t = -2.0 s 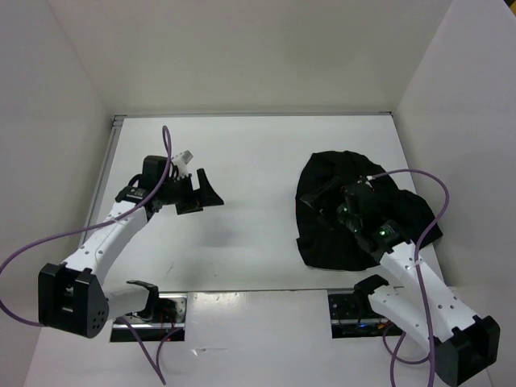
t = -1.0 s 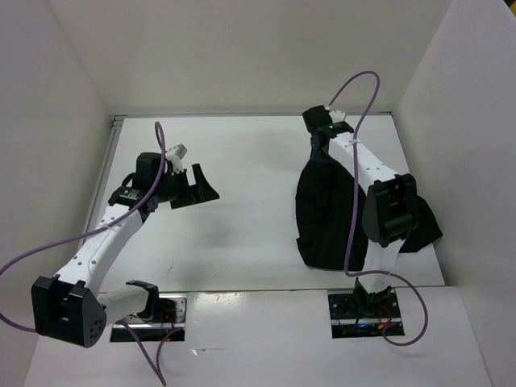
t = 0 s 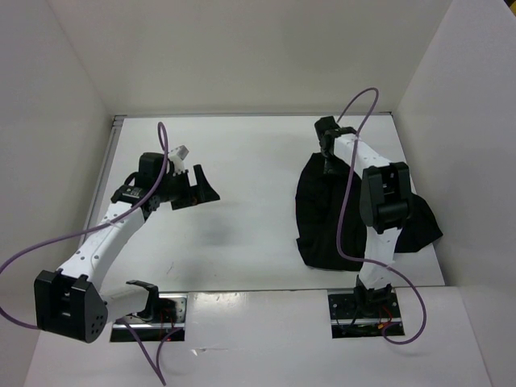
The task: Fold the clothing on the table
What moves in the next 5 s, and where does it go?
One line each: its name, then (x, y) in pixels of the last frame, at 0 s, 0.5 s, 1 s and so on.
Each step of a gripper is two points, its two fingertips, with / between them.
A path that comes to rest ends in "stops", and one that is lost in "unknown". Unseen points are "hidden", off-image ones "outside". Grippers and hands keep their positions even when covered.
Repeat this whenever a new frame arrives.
black pleated skirt: (356, 213) (348, 204) (305, 165) (279, 174) (288, 189) (297, 205) (305, 219) (304, 219) (297, 205) (289, 191) (282, 159)
robot's left gripper: (198, 202)/(218, 197) (198, 203)/(219, 197) (191, 203)/(213, 196) (181, 205)/(203, 196) (199, 185)/(218, 179) (268, 174)/(281, 188) (290, 180)/(295, 198) (301, 186)/(302, 202) (309, 201)/(309, 201) (268, 134)/(268, 134) (226, 114)/(226, 114)
robot's right gripper: (337, 177)/(347, 178) (340, 182)/(340, 182) (302, 118)/(302, 118) (341, 122)/(341, 122) (363, 183)/(363, 183) (367, 182)/(367, 182) (365, 180)/(365, 180) (363, 180)/(363, 180) (362, 179)/(362, 179) (360, 170)/(360, 170) (348, 133)/(348, 133)

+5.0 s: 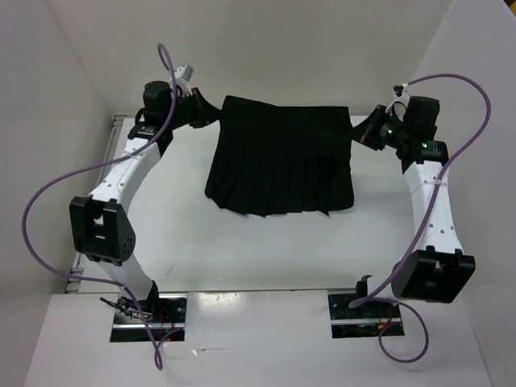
black pleated skirt: (282, 159) (280, 186) (266, 210) stops
robot's left gripper: (223, 112)/(223, 112) (202, 151)/(202, 151) (216, 151)/(216, 151) (203, 144)/(210, 138) (239, 168)/(239, 168) (246, 175)/(246, 175) (220, 163)/(225, 160) (202, 154)/(211, 150) (212, 164)/(221, 161) (221, 158)/(229, 157) (227, 160)/(227, 160)
robot's right gripper: (347, 133)/(347, 133) (339, 174)/(339, 174) (321, 163)/(321, 163) (320, 145)/(333, 152) (321, 194)/(321, 194) (319, 219)/(319, 219) (320, 169)/(333, 176) (316, 167)/(329, 171) (315, 169)/(329, 172) (318, 167)/(331, 170) (313, 157)/(325, 160)

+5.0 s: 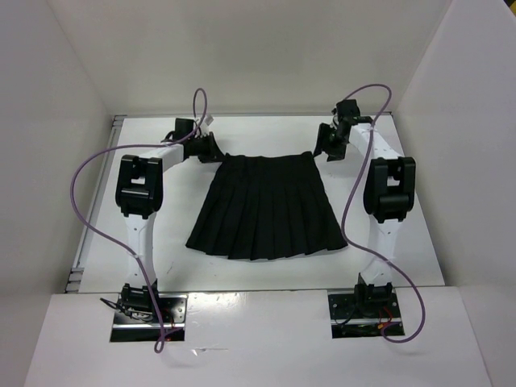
black pleated skirt: (266, 210) (268, 208) (271, 202) (266, 167) (259, 142) (247, 165) (257, 212) (256, 207) (254, 203) (256, 220) (255, 231)
robot's left gripper: (227, 160)/(227, 160) (227, 161)/(227, 161) (226, 162)/(226, 162) (210, 107)/(210, 107) (212, 131)/(212, 131) (186, 109)/(186, 109) (195, 134)/(195, 134) (210, 145)/(210, 145) (205, 146)/(205, 146) (204, 190)/(204, 190) (197, 222)/(204, 219)
robot's right gripper: (314, 156)/(326, 160) (307, 159)/(315, 161) (303, 151)/(303, 151) (311, 93)/(311, 93) (309, 121)/(309, 121) (309, 118)/(309, 118) (318, 138)/(318, 138) (312, 149)/(312, 149) (311, 158)/(311, 158) (301, 194)/(301, 194) (301, 232)/(311, 235)

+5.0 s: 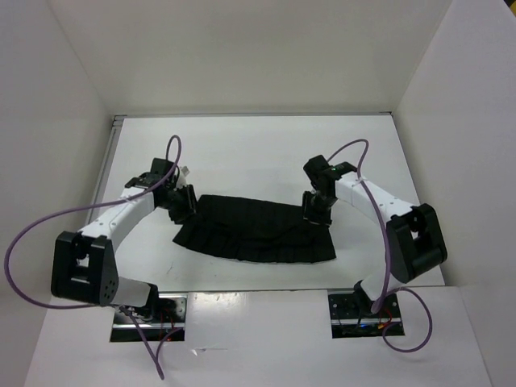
black pleated skirt: (255, 231) (255, 231) (255, 227) (255, 210) (255, 204) (254, 204) (252, 205) (253, 205) (253, 206) (247, 206) (242, 206)
robot's left gripper: (197, 222)/(204, 219) (201, 202)/(201, 202) (213, 205)/(213, 205) (211, 184)/(211, 184) (209, 167)/(209, 167) (208, 165)/(208, 165) (225, 176)/(225, 176) (251, 195)/(251, 195) (250, 198)/(250, 198) stops
robot's right gripper: (301, 232)/(311, 235) (305, 212)/(316, 217) (302, 221)/(310, 225) (300, 184)/(312, 189) (316, 188)/(333, 193) (304, 195)/(319, 201) (303, 207)/(303, 207) (302, 199)/(315, 204) (316, 199)/(332, 206) (308, 201)/(322, 210) (300, 209)/(314, 218)

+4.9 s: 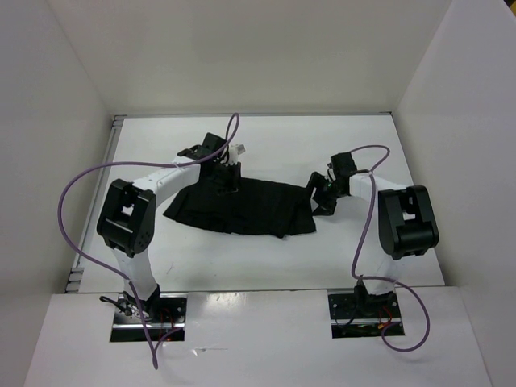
black pleated skirt: (242, 206) (241, 206) (239, 206) (230, 206) (232, 205) (239, 209) (246, 213) (249, 214) (253, 213) (259, 213) (260, 214)
robot's left gripper: (246, 200)/(246, 200) (245, 201)/(245, 201) (243, 206)/(243, 206) (243, 206)/(243, 206) (237, 196)/(237, 196) (241, 211)/(241, 211) (268, 218)/(268, 218) (226, 182)/(226, 182) (194, 203)/(194, 203) (226, 207)/(226, 207) (229, 205)/(229, 205)
robot's right gripper: (298, 204)/(312, 213) (301, 212)/(313, 224) (294, 209)/(305, 221) (282, 215)/(282, 215) (285, 214)/(285, 214) (288, 212)/(288, 212) (280, 186)/(280, 186) (280, 190)/(280, 190) (286, 191)/(286, 191) (295, 187)/(295, 187) (262, 190)/(262, 190)

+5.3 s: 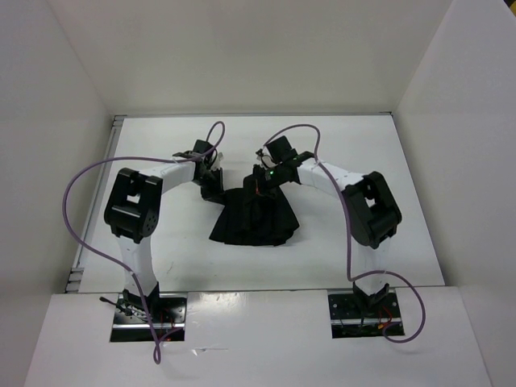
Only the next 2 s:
robot's left gripper: (226, 204)/(226, 204) (208, 178)/(210, 177) (227, 186)/(228, 186) (221, 216)/(223, 215) (211, 205)/(217, 203)
robot's right gripper: (243, 205)/(243, 205) (225, 197)/(235, 201) (250, 193)/(257, 197) (261, 218)/(269, 222) (290, 190)/(300, 199)

